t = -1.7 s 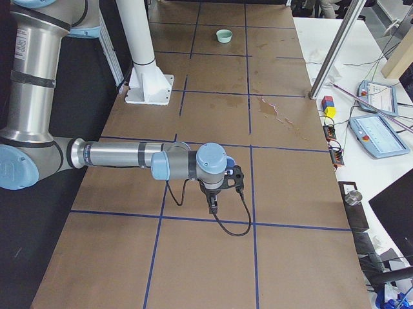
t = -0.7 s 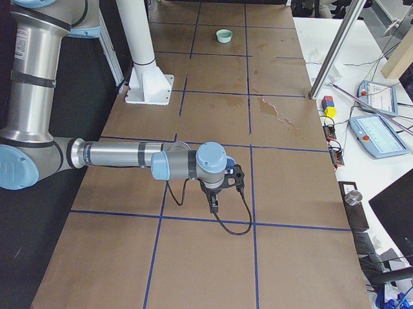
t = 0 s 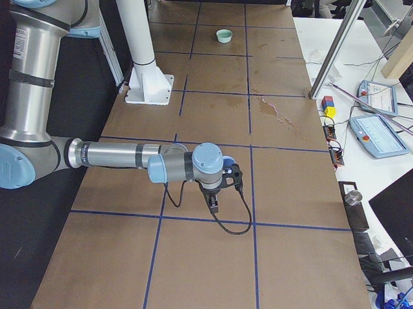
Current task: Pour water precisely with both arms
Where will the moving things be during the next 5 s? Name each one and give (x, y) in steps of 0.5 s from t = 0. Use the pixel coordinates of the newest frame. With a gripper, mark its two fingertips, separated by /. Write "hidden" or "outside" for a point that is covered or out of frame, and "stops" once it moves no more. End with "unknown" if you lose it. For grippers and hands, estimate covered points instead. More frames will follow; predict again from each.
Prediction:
pale green bowl: (224, 36) (224, 36) (224, 36) (224, 36) (224, 36) (224, 36) (224, 36) (224, 36) (224, 36) (227, 39) (230, 42)
robot's left gripper: outside outside/(225, 1) (226, 1)/(224, 5) (226, 11)/(225, 16) (226, 21)/(226, 26) (226, 28)/(227, 33) (225, 30)/(226, 35) (225, 32)/(226, 35) (226, 35)/(226, 36) (227, 36)/(227, 36) (231, 39)/(231, 39)

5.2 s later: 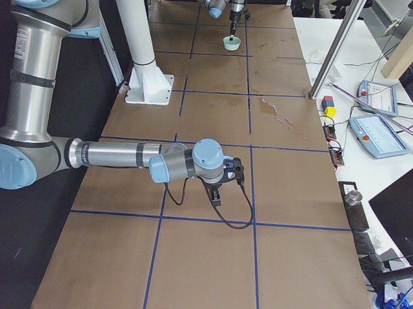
pale green bowl: (232, 43) (230, 57) (227, 72) (226, 83) (226, 86) (225, 90) stops
robot's left gripper: (232, 43)/(232, 43) (230, 56)/(231, 56) (226, 73)/(226, 73) (226, 83)/(226, 84) (225, 88)/(225, 88) (226, 86)/(226, 88) (227, 75)/(228, 80) (226, 69)/(227, 73) stops
robot's right gripper: (213, 179)/(216, 200) (214, 178)/(218, 199) (214, 175)/(220, 196) (215, 173)/(221, 193) (214, 173)/(221, 193) (214, 173)/(220, 193) (215, 168)/(221, 188) (211, 159)/(217, 178) (213, 154)/(218, 172) (211, 157)/(215, 173) (210, 160)/(213, 176)

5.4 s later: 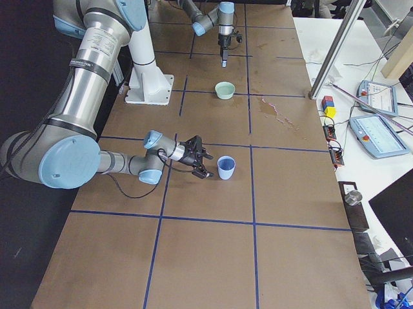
light blue cup: (226, 167) (226, 167) (226, 167) (226, 167) (226, 167) (226, 167) (226, 167) (227, 166) (228, 166) (231, 156) (235, 137)
robot's right gripper: (212, 160)/(213, 175) (218, 157)/(218, 172) (221, 158)/(221, 173) (222, 161)/(222, 176) (223, 161)/(223, 176) (225, 162)/(225, 177) (228, 160)/(228, 175) (229, 162)/(229, 177) (231, 162)/(231, 175) (237, 153)/(238, 165) (238, 135)/(241, 145)

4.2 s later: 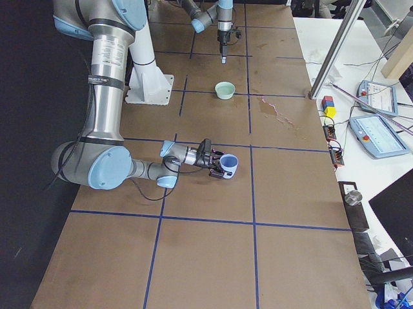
light blue cup: (228, 166) (233, 148) (237, 129) (235, 106) (232, 94) (229, 90) (227, 87) stops
robot's right gripper: (233, 161)/(233, 173) (239, 145)/(240, 156) (239, 127)/(242, 136) (239, 103)/(243, 111) (232, 89)/(236, 95) (230, 87)/(234, 89) (227, 88)/(231, 87) (227, 86)/(232, 82) (227, 89)/(232, 82) stops

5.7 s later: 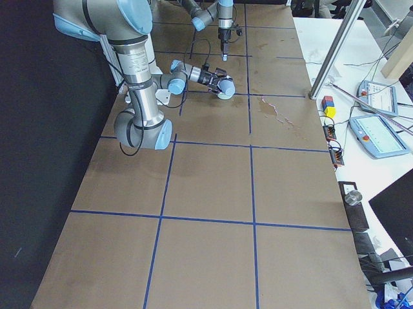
light blue cup: (226, 86) (226, 85) (227, 85) (227, 88) (225, 95) (223, 105) (221, 119) (222, 138) (222, 154) (221, 164) (223, 168)
robot's right gripper: (227, 93)/(232, 82) (227, 91)/(232, 81) (228, 89)/(232, 82) (229, 89)/(232, 86) (228, 94)/(230, 95) (225, 102)/(226, 108) (224, 115)/(224, 126) (228, 132)/(226, 144) (226, 152)/(224, 165) (226, 161)/(224, 174) (228, 164)/(226, 177)

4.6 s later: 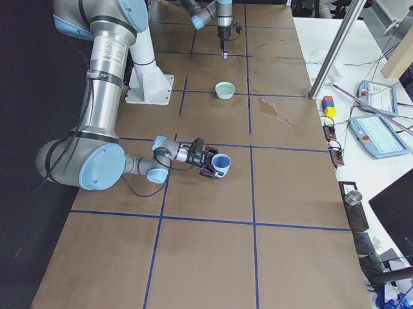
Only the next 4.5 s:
robot's left gripper: (225, 58)/(227, 62) (224, 58)/(226, 61) (224, 58)/(226, 61) (224, 58)/(226, 61) (224, 58)/(226, 61) (224, 58)/(226, 62) (223, 60)/(225, 63) (220, 64)/(222, 67) (220, 71)/(222, 75) (223, 77)/(225, 82)
robot's right gripper: (226, 161)/(224, 174) (228, 164)/(226, 177) (229, 166)/(227, 179) (229, 164)/(226, 180) (230, 161)/(228, 177) (233, 157)/(231, 173) (233, 154)/(232, 170) (240, 155)/(239, 172) (246, 161)/(247, 179) (251, 166)/(256, 185)

